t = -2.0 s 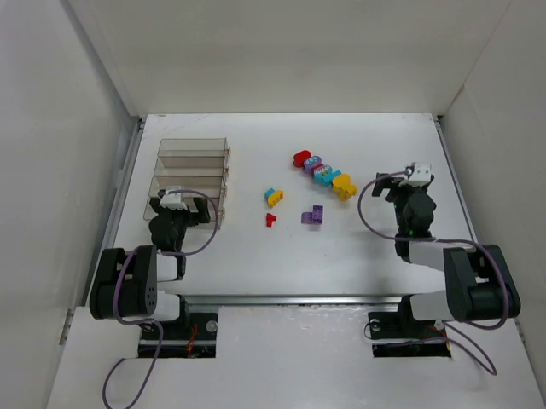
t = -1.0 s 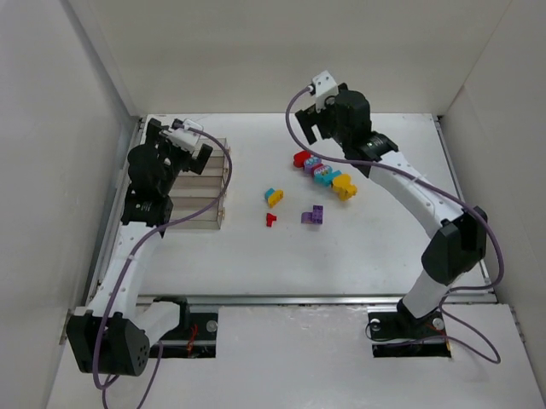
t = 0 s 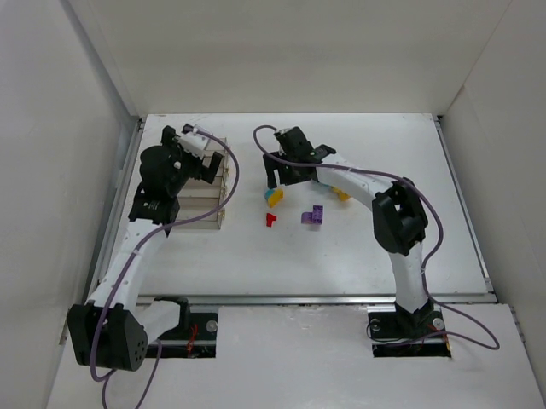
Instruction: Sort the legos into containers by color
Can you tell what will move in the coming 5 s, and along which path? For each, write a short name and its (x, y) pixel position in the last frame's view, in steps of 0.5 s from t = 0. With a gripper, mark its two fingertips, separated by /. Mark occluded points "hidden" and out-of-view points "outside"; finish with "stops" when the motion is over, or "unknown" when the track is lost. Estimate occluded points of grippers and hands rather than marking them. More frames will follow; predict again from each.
small teal lego brick: (270, 193) hidden hidden hidden hidden (266, 192) (269, 171) (267, 166) (267, 173) stops
rounded yellow lego brick: (276, 199) (276, 199) (276, 199) (276, 199) hidden hidden hidden (275, 162) (275, 167) (275, 168) (280, 169)
robot's left gripper: (185, 138)/(217, 156) (210, 148)/(242, 165) (197, 148)/(232, 160) (194, 149)/(229, 159) (196, 149)/(231, 159) (201, 149)/(233, 163) (230, 147)/(249, 179) (250, 143)/(260, 175) (266, 156)/(271, 181) (268, 163)/(270, 179) (270, 170)/(272, 180)
robot's right gripper: (269, 185)/(291, 181) (266, 192)/(287, 191) (265, 199)/(285, 199) (266, 200)/(281, 200) (269, 199)/(276, 198) (271, 200)/(278, 197) (271, 176)/(277, 171) (271, 178)/(276, 173) (271, 182)/(277, 177) stops

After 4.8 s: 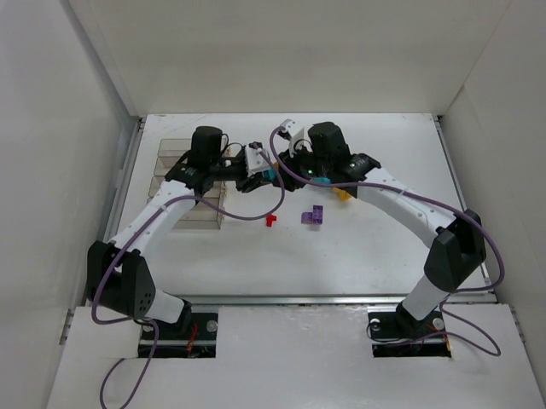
small teal lego brick: (269, 175) (264, 171) (259, 168) hidden hidden (199, 212) stops
rounded yellow lego brick: (276, 169) (289, 168) (300, 168) (284, 166) (279, 167) (272, 168) (243, 162) (208, 172) (196, 177) (208, 197) (210, 197)
robot's left gripper: (270, 168)/(272, 180) (268, 170)/(271, 179) (257, 165)/(260, 175) (188, 187)/(196, 192) (172, 207)/(182, 208) (169, 216)/(190, 217) (161, 202)/(189, 203) (106, 166)/(139, 154) (110, 174)/(140, 159) (112, 173)/(143, 159) (121, 166)/(151, 155)
robot's right gripper: (272, 183)/(278, 178) (275, 181)/(280, 176) (300, 178)/(306, 176) (284, 179)/(290, 176) (280, 176)/(285, 173) (276, 178)/(281, 175) (252, 168)/(257, 164) (206, 187)/(209, 183) (199, 184)/(203, 180) (197, 193)/(208, 178) (199, 183)/(213, 165)

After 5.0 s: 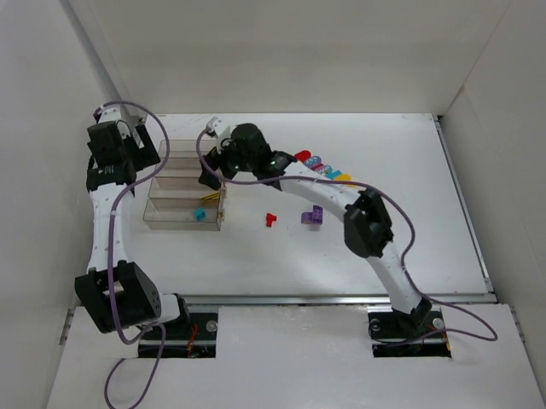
small red lego piece: (271, 217) (271, 217) (271, 217) hidden (268, 218) (259, 201) (211, 161) (196, 161) (207, 176) (212, 179) (212, 179)
robot's left gripper: (122, 162)/(152, 152) (271, 172)/(281, 197) (273, 203)/(279, 223) (275, 212)/(278, 225) (273, 216)/(274, 219) (269, 204)/(270, 206) (221, 155)/(224, 156) (199, 156)/(201, 157) (195, 159)/(204, 163) (191, 156)/(202, 160) (145, 139)/(160, 139)
robot's right gripper: (200, 179)/(216, 161) (320, 140)/(344, 138) (330, 159)/(355, 158) (330, 164)/(355, 163) (330, 166)/(354, 165) (327, 168)/(351, 166) (295, 181)/(318, 175) (272, 196)/(292, 188) (266, 208)/(287, 198) (257, 212)/(278, 200) (263, 225)/(276, 218)

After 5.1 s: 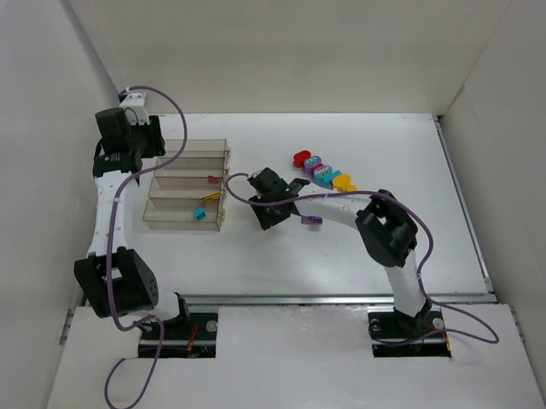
tiny red lego brick: (268, 226) hidden hidden hidden hidden hidden hidden (206, 170) stops
robot's left gripper: (146, 141)/(162, 141) (147, 147)/(162, 146) (143, 149)/(159, 148) (138, 149)/(155, 147) (138, 150)/(155, 147) (139, 150)/(156, 148) (141, 149)/(158, 147) (162, 131)/(181, 135) (154, 119)/(188, 134) (172, 137)/(203, 153) (177, 142)/(206, 161)
robot's right gripper: (263, 226)/(274, 220) (265, 225)/(268, 223) (205, 155)/(208, 153) (200, 167)/(203, 166) (196, 161)/(199, 160) (189, 163)/(203, 158) (216, 160)/(239, 151) (298, 193)/(326, 189) (308, 211)/(331, 209) (310, 217)/(322, 216) (309, 213)/(319, 213)

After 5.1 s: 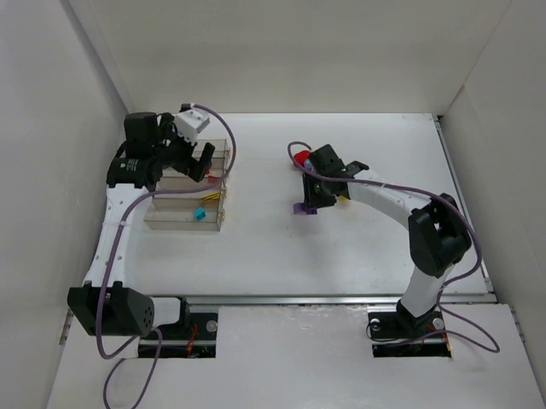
light purple lego brick: (300, 209) (276, 158) hidden hidden hidden hidden (206, 152) (210, 158) stops
dark purple lego brick: (311, 206) (288, 156) hidden hidden (307, 126) (300, 123) (300, 122) (292, 131) (269, 164) (271, 176) (270, 176)
robot's left gripper: (185, 142)/(212, 164) (251, 140)/(257, 178) (268, 149)/(272, 177) (267, 147)/(269, 158) (223, 131)/(230, 137) (203, 145)/(211, 147) (194, 146)/(215, 150) (197, 123)/(216, 132) (262, 132)/(264, 160) (271, 163)/(269, 182) (268, 163)/(267, 182)
robot's right gripper: (306, 207)/(315, 206) (277, 152)/(286, 150) (272, 158)/(280, 156) (276, 150)/(284, 149) (298, 128)/(306, 129) (295, 123)/(303, 124) (295, 123)/(303, 124) (286, 135)/(292, 133) (264, 170)/(268, 164) (267, 183)/(270, 175) (266, 182)/(269, 175)

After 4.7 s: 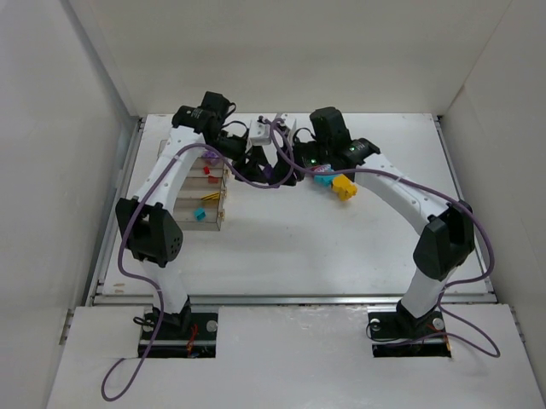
dark purple lego brick: (271, 176) (270, 176) (270, 175) hidden hidden (255, 160) (226, 148) (203, 150) (186, 153) stops
robot's left gripper: (270, 166)/(268, 181) (269, 162)/(267, 180) (268, 168)/(268, 177) (270, 166)/(269, 175) (267, 165)/(267, 174) (262, 157)/(264, 165) (207, 138)/(216, 141) (183, 145)/(192, 146) (172, 146)/(198, 147) (173, 131)/(200, 134) (192, 113)/(221, 121)
robot's right gripper: (267, 182)/(270, 174) (265, 182)/(268, 174) (265, 181)/(268, 173) (262, 187)/(267, 171) (265, 187)/(277, 167) (281, 172)/(299, 156) (291, 164)/(311, 149) (289, 160)/(310, 146) (289, 158)/(310, 145) (324, 154)/(350, 145) (305, 165)/(326, 151)

